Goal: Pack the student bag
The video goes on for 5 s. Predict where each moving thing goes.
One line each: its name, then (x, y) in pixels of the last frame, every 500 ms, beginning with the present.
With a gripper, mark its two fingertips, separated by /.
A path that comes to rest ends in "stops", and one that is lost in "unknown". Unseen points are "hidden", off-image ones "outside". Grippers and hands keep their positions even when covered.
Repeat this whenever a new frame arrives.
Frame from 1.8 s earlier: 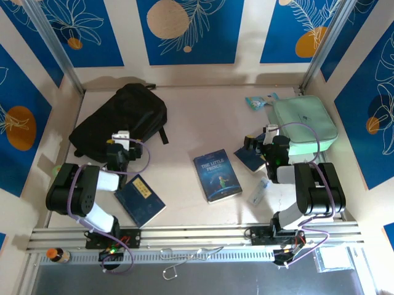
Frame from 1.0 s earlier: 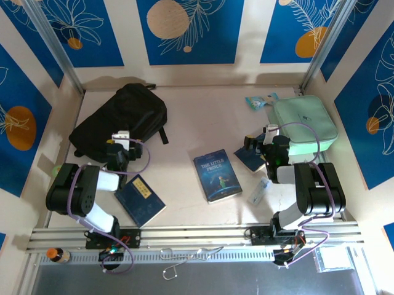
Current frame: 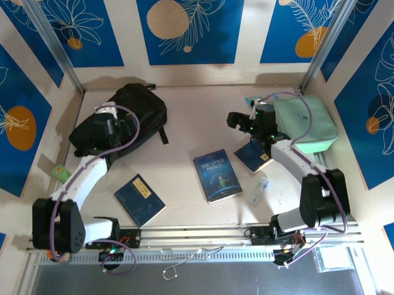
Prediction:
black backpack: (121, 123) (122, 121) (137, 122) (151, 123) (153, 123) (161, 128) (167, 132) stops
robot's left gripper: (106, 121)/(128, 116) (131, 144)/(148, 139) (177, 131)/(194, 129) (156, 134)/(174, 129) (157, 140)/(172, 133) (169, 139)/(180, 133) (184, 144)/(191, 139) (186, 141)/(191, 137) (191, 138)/(195, 135) (193, 139)/(197, 137) (195, 132)/(196, 132)
robot's right gripper: (232, 116)/(252, 120) (210, 130)/(226, 136) (212, 129)/(226, 137) (193, 125)/(205, 131) (186, 120)/(189, 122) (197, 132)/(197, 132) (203, 138)/(203, 138) stops

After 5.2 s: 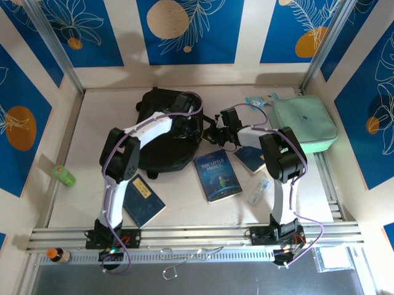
black backpack: (168, 130) (166, 130) (165, 130) (166, 128) (169, 122) (173, 118) (175, 120) (177, 121) (175, 122) (167, 123) (161, 124)
robot's left gripper: (196, 132)/(196, 132) (194, 131)/(194, 131) (192, 136)/(193, 136) (187, 145)/(187, 145) (176, 153)/(176, 153) (183, 146)/(183, 146) (204, 144)/(204, 144) (203, 151)/(203, 151) (181, 161)/(181, 161) (183, 160)/(183, 161) (186, 157)/(186, 157)
robot's right gripper: (203, 137)/(203, 137) (199, 130)/(202, 132) (197, 131)/(200, 134) (198, 128)/(199, 128) (202, 119)/(202, 119) (205, 119)/(211, 126) (212, 134)/(218, 144) (208, 140)/(211, 145) (207, 138)/(208, 139) (204, 124)/(206, 125) (202, 131)/(211, 141)

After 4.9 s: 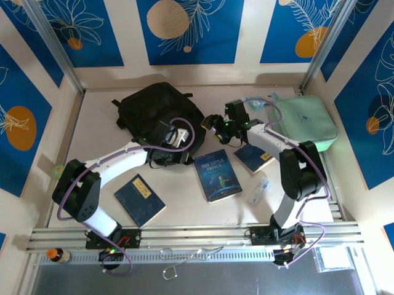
robot's left gripper: (186, 157)/(186, 157) (185, 158)/(186, 158) (169, 162)/(169, 162) (164, 163)/(164, 163) (156, 158)/(156, 158) (145, 155)/(145, 155) (136, 144)/(136, 144) (122, 134)/(130, 133) (125, 131)/(142, 126) (148, 131)/(167, 125) (178, 137)/(197, 134)
robot's right gripper: (204, 126)/(214, 135) (196, 143)/(201, 148) (198, 144)/(200, 146) (197, 143)/(197, 144) (194, 137)/(194, 138) (195, 136)/(195, 137) (195, 135)/(195, 135) (186, 137)/(188, 139) (192, 135)/(203, 141) (206, 153)/(217, 158) (214, 139)/(223, 146)

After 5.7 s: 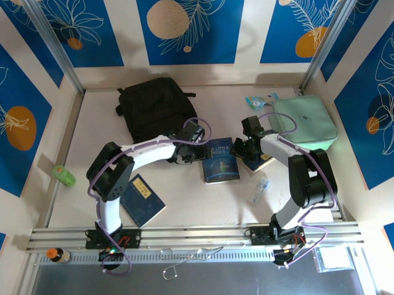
The Little Prince book: (219, 160) (219, 160) (219, 160) (221, 158) (224, 157) (225, 158) (225, 158) (225, 158) (223, 158) (222, 157) (221, 153)
robot's left gripper: (197, 159)/(208, 157) (199, 162)/(206, 161) (202, 163)/(209, 161) (208, 155)/(213, 154) (209, 157)/(214, 155) (212, 155)/(217, 152) (205, 160)/(211, 158) (206, 162)/(212, 160) (206, 163)/(213, 159) (208, 162)/(213, 159) (214, 156)/(215, 155)

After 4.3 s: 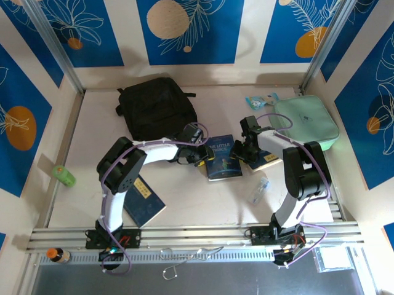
The Little Prince book: (222, 158) (223, 155) (219, 149) (195, 119) (183, 104) (183, 104) (206, 112) (219, 117) (223, 121) (223, 121) (226, 120)
robot's left gripper: (207, 162)/(213, 159) (211, 159)/(215, 157) (212, 150)/(214, 150) (183, 113)/(183, 112) (181, 108)/(181, 106) (180, 110)/(181, 108) (162, 135)/(176, 129) (157, 134)/(173, 144) (156, 138)/(164, 149) (159, 142)/(165, 154) (163, 139)/(164, 143)
robot's right gripper: (233, 158)/(239, 160) (234, 157)/(239, 161) (233, 146)/(241, 153) (214, 124)/(221, 136) (198, 110)/(201, 123) (195, 112)/(196, 115) (214, 119)/(215, 120) (227, 124)/(229, 125) (229, 127)/(230, 127) stops

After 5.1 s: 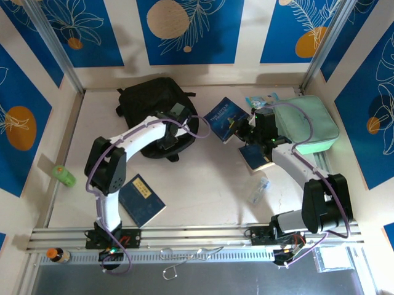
black backpack: (159, 117) (164, 122) (167, 124) (171, 122) (178, 122) (183, 126) (181, 124) (179, 126) (178, 127) stops
The Little Prince book: (227, 120) (225, 120) (210, 137) (201, 132) (192, 125) (183, 122) hidden hidden hidden hidden hidden
dark blue notebook with yellow label: (263, 153) (263, 153) (263, 153) (263, 153) (263, 153) (263, 153) (263, 153) (263, 153) (263, 153) (260, 153) (254, 154)
robot's left gripper: (163, 137)/(164, 139) (162, 119)/(163, 119) (162, 111)/(163, 111) (168, 106)/(169, 107) (175, 109)/(176, 110) (179, 108)/(180, 109) (182, 115)/(183, 115) (182, 119)/(182, 119) (169, 133)/(170, 133) (162, 133)/(181, 144) (166, 131)/(186, 139)
robot's right gripper: (233, 126)/(234, 127) (232, 128)/(233, 129) (217, 142)/(218, 143) (202, 138)/(202, 140) (202, 129)/(203, 130) (194, 123)/(194, 124) (189, 119)/(191, 123) (197, 129)/(202, 140) (228, 121)/(237, 133) (251, 131)/(262, 142) (248, 134)/(259, 144)

